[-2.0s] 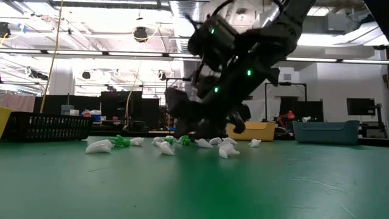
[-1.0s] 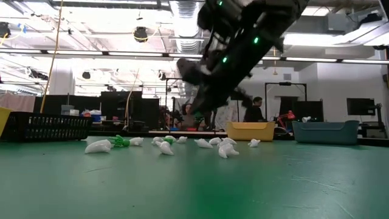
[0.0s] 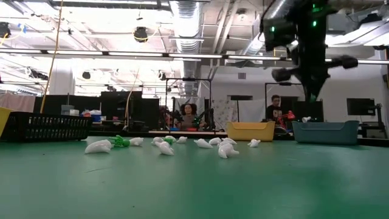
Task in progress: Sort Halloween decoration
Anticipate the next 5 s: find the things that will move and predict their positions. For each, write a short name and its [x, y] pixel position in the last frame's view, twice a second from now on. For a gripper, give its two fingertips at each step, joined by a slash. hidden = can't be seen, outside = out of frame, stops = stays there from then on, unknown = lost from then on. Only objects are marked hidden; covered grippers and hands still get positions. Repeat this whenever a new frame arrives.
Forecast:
green toy skeleton hand: [312, 99] [308, 114] hidden hidden hidden hidden hidden hidden hidden hidden hidden
robot's right gripper: [300, 99]/[300, 99] [296, 113]/[298, 113] [284, 114]/[297, 113] [216, 80]/[226, 86] [175, 97]/[186, 102] [160, 123]/[173, 126] [163, 142]/[176, 144] [172, 147]/[175, 147] [171, 135]/[171, 135] [199, 98]/[199, 98] [276, 88]/[276, 88]

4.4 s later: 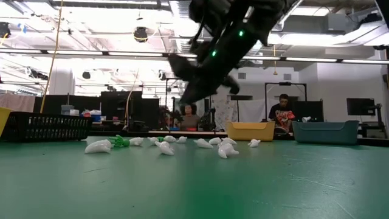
green toy skeleton hand: [161, 140] [161, 140] [161, 140] [161, 140] [161, 140] [161, 140] [161, 140] [161, 140] [161, 140] [161, 140] [146, 128]
robot's right gripper: [186, 102]/[186, 102] [264, 89]/[265, 89] [305, 101]/[305, 101] [302, 114]/[304, 114] [291, 116]/[305, 116] [222, 75]/[231, 83] [170, 88]/[182, 93] [148, 116]/[162, 119] [156, 135]/[168, 137] [167, 141]/[167, 141] [148, 127]/[148, 127]

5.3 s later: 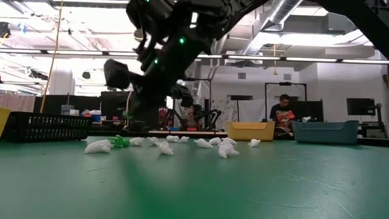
green toy skeleton hand: [126, 114] [175, 107] [224, 101] [295, 108] [305, 121] [306, 122] hidden hidden hidden hidden hidden
robot's left gripper: outside outside outside outside outside [93, 2]/outside [93, 2]/outside [93, 3]/outside [93, 3]/outside [92, 4]/outside [91, 6]/outside
robot's right gripper: [137, 111]/[137, 111] [174, 111]/[174, 111] [222, 101]/[222, 101] [287, 106]/[287, 106] [294, 116]/[294, 116] [295, 118]/[298, 118] [279, 113]/[291, 113] [213, 70]/[220, 75] [161, 69]/[165, 76] [124, 84]/[126, 88] [123, 119]/[123, 120]

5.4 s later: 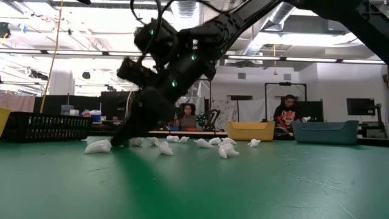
green toy skeleton hand: [121, 142] [134, 127] [156, 98] [204, 83] [284, 99] [311, 118] hidden hidden hidden hidden hidden
robot's right gripper: [124, 139]/[123, 138] [125, 140]/[125, 140] [119, 103]/[119, 103] [198, 83]/[198, 83] [283, 103]/[283, 103] [300, 116]/[303, 116] [286, 114]/[301, 115] [254, 101]/[268, 108] [242, 115]/[257, 123] [234, 116]/[251, 120] [230, 110]/[246, 113]

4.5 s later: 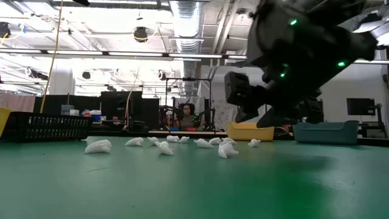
white toy ghost: [254, 143] [254, 143] [254, 143] [265, 143] [299, 145] [299, 145] [299, 145] [299, 145] [299, 145] [293, 145] [285, 145]
robot's right gripper: [235, 115]/[251, 119] [230, 110]/[247, 114] [232, 140]/[249, 145] [232, 139]/[249, 141] [237, 83]/[252, 87] [276, 97]/[288, 100] [273, 129]/[287, 132] [268, 142]/[285, 145] [275, 149]/[287, 150] [278, 150]/[284, 150] [270, 139]/[276, 140]

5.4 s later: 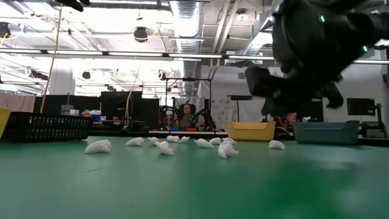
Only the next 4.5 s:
white toy ghost: [277, 145] [277, 145] hidden hidden hidden hidden [265, 80] [259, 67] [245, 85] [241, 108]
robot's right gripper: [257, 109]/[264, 110] [252, 93]/[258, 94] [253, 133]/[271, 134] [261, 156]/[276, 154] [265, 155]/[271, 154] [260, 137]/[267, 136] [252, 94]/[258, 94] [253, 66]/[257, 65] [236, 92]/[240, 92] [233, 123]/[236, 123]

